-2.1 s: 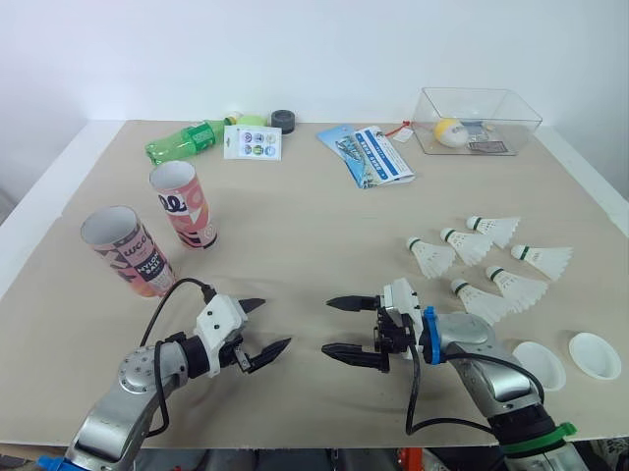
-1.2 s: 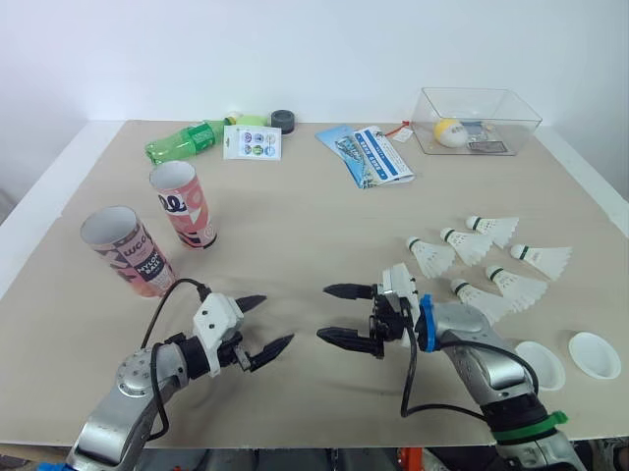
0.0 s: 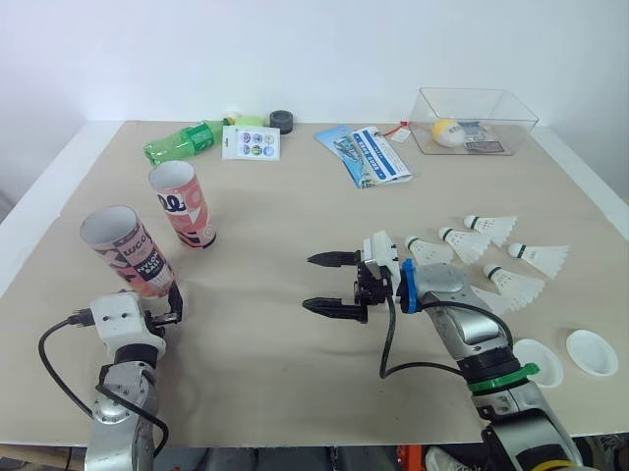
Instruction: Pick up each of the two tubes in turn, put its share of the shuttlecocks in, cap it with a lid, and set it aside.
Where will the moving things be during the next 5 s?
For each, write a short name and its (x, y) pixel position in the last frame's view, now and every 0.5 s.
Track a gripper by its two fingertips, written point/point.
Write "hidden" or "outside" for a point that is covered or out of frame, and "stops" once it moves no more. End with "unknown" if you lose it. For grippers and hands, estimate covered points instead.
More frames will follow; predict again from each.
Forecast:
pink tube with dark nylon ball label: (130, 252) (129, 252) (128, 249) (141, 254) (194, 275) (294, 278) (308, 274) (317, 268) (322, 269) stops
left gripper: (122, 288)/(174, 280) (123, 282)/(176, 276) (120, 271)/(176, 266) (133, 273)/(184, 273) (183, 286)/(227, 301) (279, 286)/(306, 323) (283, 283)/(298, 318) (290, 277)/(301, 309) (293, 277)/(305, 309) stops
right gripper: (307, 259)/(302, 303) (309, 262)/(303, 305) (310, 262)/(304, 306) (314, 262)/(307, 305) (329, 250)/(319, 293) (353, 249)/(340, 289) (382, 245)/(364, 284) (445, 254)/(414, 276) (468, 284)/(435, 300) (486, 318)/(455, 335) (481, 310)/(443, 317)

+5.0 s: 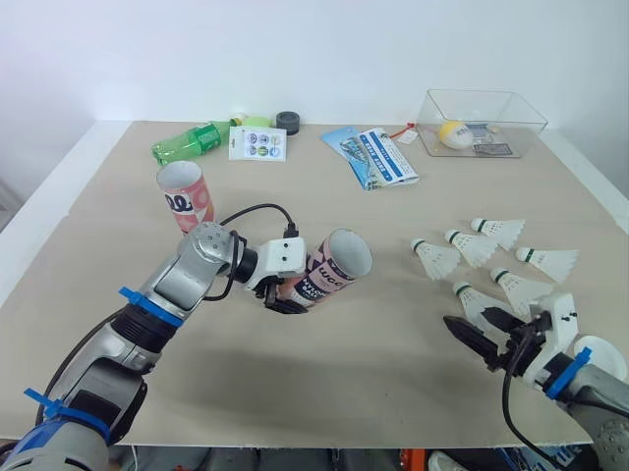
pink tube with dark nylon ball label: (325, 270) (325, 270) (324, 269) (328, 248) (331, 243) (334, 244) stops
white shuttlecock: (482, 305) (466, 295) (479, 268) (419, 219) (377, 220) hidden hidden hidden hidden hidden hidden
white shuttlecock: (431, 257) (431, 257) (431, 257) (431, 257) (431, 257) (431, 257) (431, 257) (435, 256) (437, 248) (421, 217) hidden
left gripper: (297, 279)/(309, 311) (295, 279)/(307, 311) (294, 277)/(305, 309) (299, 258)/(308, 289) (303, 253)/(312, 284) stops
right gripper: (481, 310)/(443, 317) (474, 308)/(457, 309) (490, 286)/(476, 288) (438, 230)/(425, 241) (400, 225)/(387, 238) (398, 218)/(393, 254) (444, 240)/(416, 263) (433, 260)/(405, 266) (427, 252)/(410, 252) (417, 222)/(405, 230) (408, 196)/(398, 224)

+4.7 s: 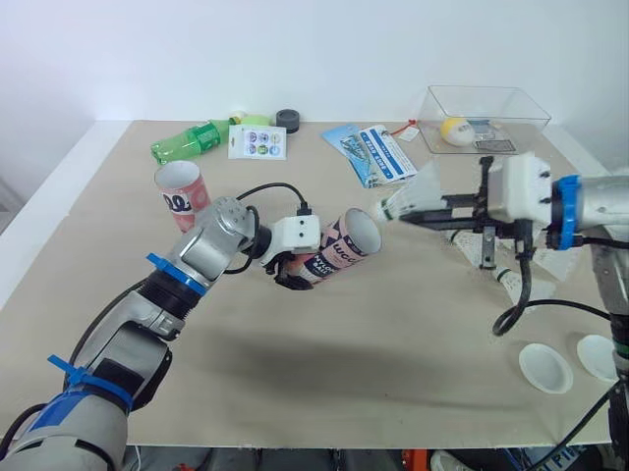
pink tube with dark nylon ball label: (335, 247) (337, 247) (340, 247) (347, 251) (355, 254) (359, 255) (357, 255) (358, 253) (361, 249) stops
white shuttlecock: (525, 290) (525, 290) (525, 290) (524, 288) (524, 285) (528, 280) (536, 263) (487, 233) (405, 205) (388, 218) hidden
left gripper: (305, 257)/(313, 287) (306, 257)/(315, 287) (308, 258)/(317, 288) (314, 260)/(323, 290) (321, 262)/(329, 293) (325, 264)/(333, 294) (324, 263)/(332, 294) (326, 263)/(334, 293) (329, 263)/(339, 293) stops
right gripper: (412, 205)/(399, 218) (406, 190)/(397, 228) (434, 187)/(420, 236) (508, 246)/(478, 272) (544, 293)/(509, 302) (521, 281)/(496, 282) (529, 268)/(513, 269) (487, 240)/(475, 247) (412, 211)/(401, 225) (406, 214)/(388, 238) (412, 160)/(413, 220)

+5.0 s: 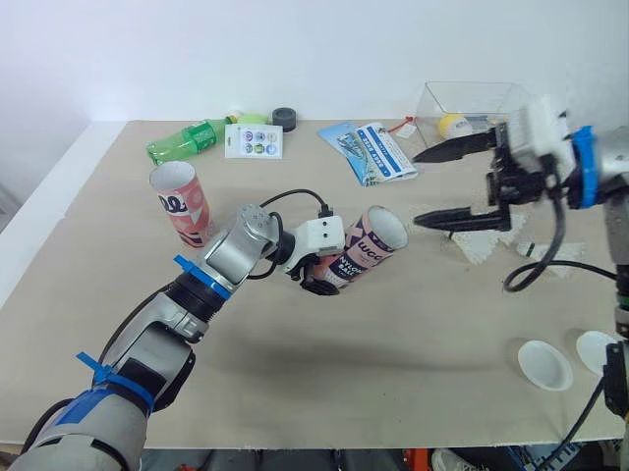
pink tube with dark nylon ball label: (362, 248) (362, 248) (361, 248) (357, 246) (359, 246) (363, 252) (367, 257) (371, 263) (371, 263) (361, 260) (360, 259)
white shuttlecock: hidden hidden hidden hidden hidden hidden hidden (375, 247) (375, 247) (364, 243) (362, 243)
white round lid: (542, 366) (542, 366) (542, 366) (542, 366) (542, 366) (543, 365) (545, 363) (546, 362) (549, 358) (540, 353) (500, 297)
left gripper: (330, 262)/(340, 292) (330, 262)/(340, 292) (329, 262)/(339, 291) (327, 259)/(337, 288) (329, 259)/(341, 288) (340, 262)/(353, 293) (350, 265)/(366, 297) (361, 268)/(378, 301) (361, 268)/(378, 301) (353, 265)/(372, 300) (352, 265)/(370, 299)
right gripper: (412, 160)/(413, 220) (375, 225)/(375, 231) (346, 249)/(348, 254) (341, 249)/(343, 254) (382, 179)/(383, 185) (436, 224)/(436, 242) (490, 269)/(489, 299) (544, 314)/(542, 356) (542, 334)/(540, 341) (533, 328)/(531, 335) (496, 269)/(495, 276)

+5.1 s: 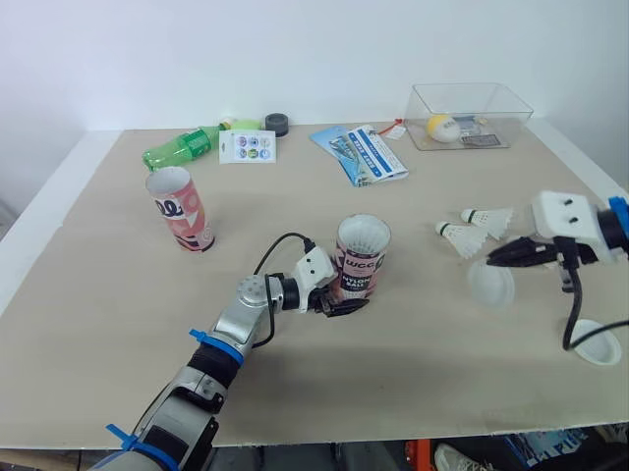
white round lid: (490, 284) (410, 202) (386, 220) (372, 231) (373, 232) (370, 231) (367, 230) (364, 230) stops
right gripper: (487, 255)/(486, 262) (400, 174)/(401, 181) (367, 199)/(370, 205) (349, 215)/(352, 221) (356, 203)/(360, 213) (367, 172)/(371, 191) (366, 187)/(368, 199) (349, 223)/(350, 229) (345, 231)/(347, 237) (345, 228)/(347, 234) (345, 224)/(347, 230)

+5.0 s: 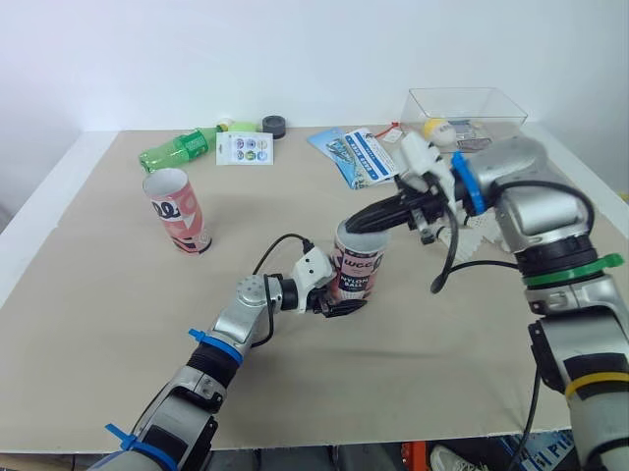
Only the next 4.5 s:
pink tube with dark nylon ball label: (357, 261) (356, 261) (355, 262) (355, 263) (355, 264) (343, 262) (334, 264) stops
white round lid: (362, 233) (361, 233) (360, 233) (359, 235) (359, 236) (347, 235) (338, 237) stops
left gripper: (349, 267)/(368, 301) (346, 268)/(364, 303) (344, 269)/(361, 305) (328, 276)/(345, 314) (310, 285)/(326, 326) (306, 285)/(322, 326) (308, 281)/(326, 321) (310, 281)/(328, 323) (302, 286)/(318, 327) (301, 286)/(317, 328)
right gripper: (345, 224)/(347, 230) (362, 250)/(357, 269) (380, 276)/(367, 309) (371, 279)/(354, 312) (356, 275)/(335, 306) (345, 272)/(323, 303) (335, 273)/(313, 306) stops

